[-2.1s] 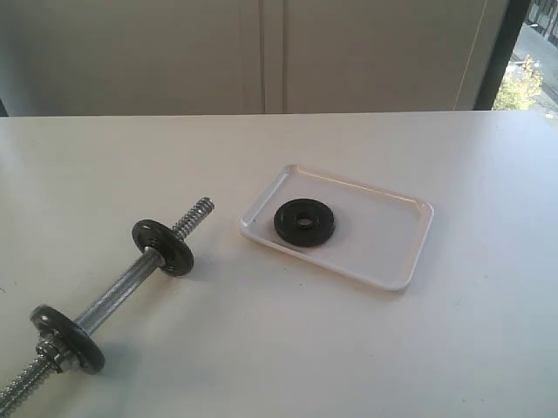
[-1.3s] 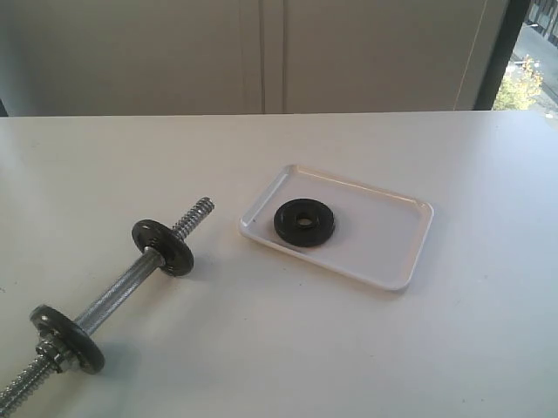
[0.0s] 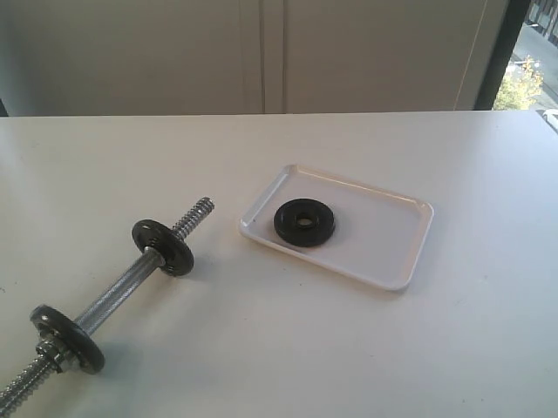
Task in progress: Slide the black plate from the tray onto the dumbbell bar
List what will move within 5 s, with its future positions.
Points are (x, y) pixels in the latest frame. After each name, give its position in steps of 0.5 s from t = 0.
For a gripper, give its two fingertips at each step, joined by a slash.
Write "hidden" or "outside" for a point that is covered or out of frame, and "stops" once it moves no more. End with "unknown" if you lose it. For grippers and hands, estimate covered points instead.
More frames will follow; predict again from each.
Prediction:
robot's left gripper: outside outside outside outside outside outside outside outside outside outside (63, 223)/(66, 225)

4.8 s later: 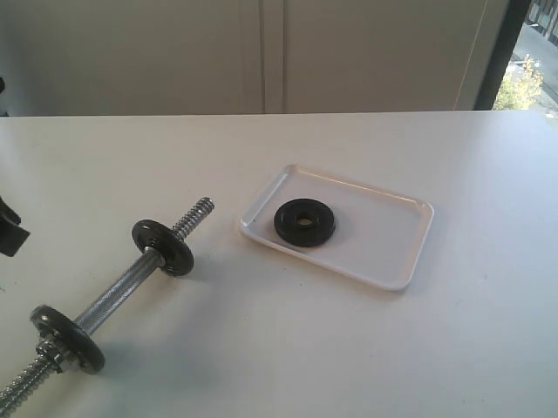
robot's left gripper: (0, 222)/(4, 224) (117, 233)/(120, 234) (137, 240)/(139, 241) (111, 240)/(142, 258) (109, 256)/(150, 281) (114, 278)/(153, 301) (116, 280)/(155, 304) (116, 280)/(155, 304) (126, 286)/(147, 299) (126, 285)/(146, 297) (131, 287)/(152, 297)

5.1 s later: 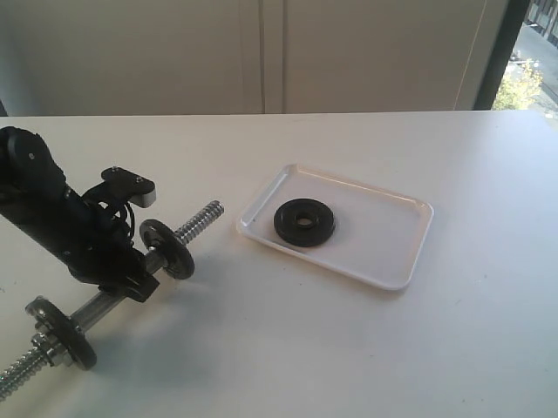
robot's left gripper: (131, 287)/(152, 297) (131, 287)/(152, 297) (132, 285)/(153, 294) (129, 274)/(150, 284) stops
robot's right gripper: outside outside outside outside outside (554, 149)/(554, 149) (366, 152)/(366, 152) (307, 183)/(307, 183) (275, 211)/(330, 178) (279, 213)/(336, 185) (279, 238)/(333, 210)

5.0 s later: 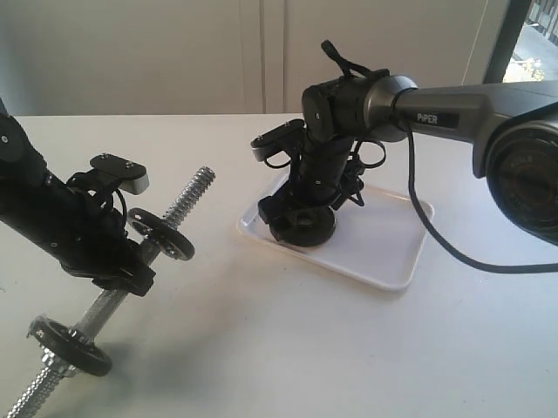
black weight plate: (304, 222) (304, 222) (304, 222) (305, 224) (311, 226) (358, 176) (377, 190) (336, 197) (300, 174) (278, 171) (260, 174)
dumbbell bar with plates: (110, 295) (110, 295) (110, 295) (110, 295) (110, 295) (111, 295) (111, 297) (115, 299) (122, 302) (126, 304) (127, 304)
robot's left gripper: (131, 277)/(152, 286) (131, 277)/(152, 286) (131, 277)/(152, 286) (131, 277)/(152, 286) (131, 277)/(152, 286) (131, 277)/(152, 286) (132, 278)/(153, 287) (138, 281)/(158, 291) (147, 284)/(165, 295) (154, 286)/(170, 298) (155, 285)/(171, 297)
robot's right gripper: (279, 238)/(333, 210) (278, 241)/(331, 213) (275, 243)/(329, 216) (282, 244)/(331, 219) (288, 246)/(339, 220) (324, 188)/(385, 162) (335, 203)/(401, 190) (295, 195)/(341, 204) (270, 138)/(301, 177) (265, 137)/(288, 181) (244, 141)/(267, 185)

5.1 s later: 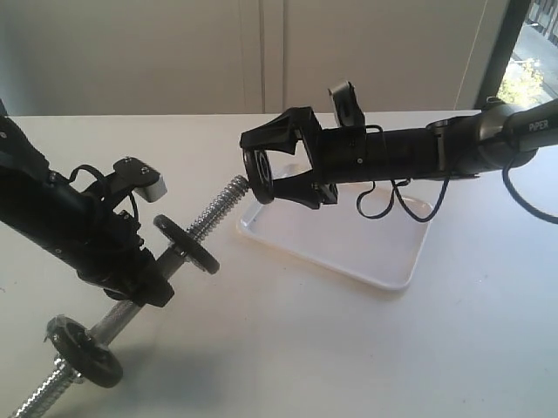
black weight plate: (257, 174) (250, 179) (249, 179) (250, 179) (250, 180) (250, 181) (250, 179) (248, 177) (243, 173) (241, 177) (238, 187)
robot's right gripper: (240, 142)/(264, 186) (231, 146)/(255, 190) (227, 147)/(252, 191) (254, 120)/(275, 168) (241, 150)/(272, 190) (226, 157)/(259, 198) (226, 155)/(259, 196) (221, 154)/(256, 196) (216, 146)/(249, 191) (216, 149)/(250, 193) (215, 162)/(252, 203)

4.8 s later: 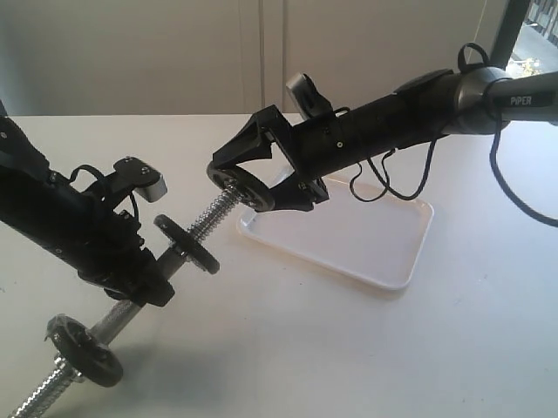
black weight plate: (241, 186) (233, 190) (213, 207) (201, 219) (199, 223) (207, 222) (206, 217) (201, 220) (197, 223) (191, 224) (176, 217)
dumbbell bar with plates: (128, 303) (130, 301) (132, 298) (131, 297) (131, 297) (136, 296) (136, 293) (135, 294) (133, 295) (130, 295) (123, 290)
robot's left gripper: (155, 284)/(171, 296) (156, 282)/(172, 295) (160, 278)/(177, 289) (159, 277)/(176, 288) (158, 277)/(176, 288) (162, 276)/(179, 287) (163, 273)/(180, 284) (162, 272)/(180, 283) (160, 274)/(178, 284) (156, 273)/(175, 282) (138, 264)/(160, 270)
robot's right gripper: (215, 162)/(252, 203) (215, 161)/(251, 202) (179, 186)/(220, 222) (160, 206)/(205, 230) (158, 210)/(204, 232) (173, 203)/(215, 228) (170, 195)/(212, 223) (168, 194)/(213, 223) (172, 199)/(216, 226) (194, 194)/(236, 220) (211, 185)/(250, 213)

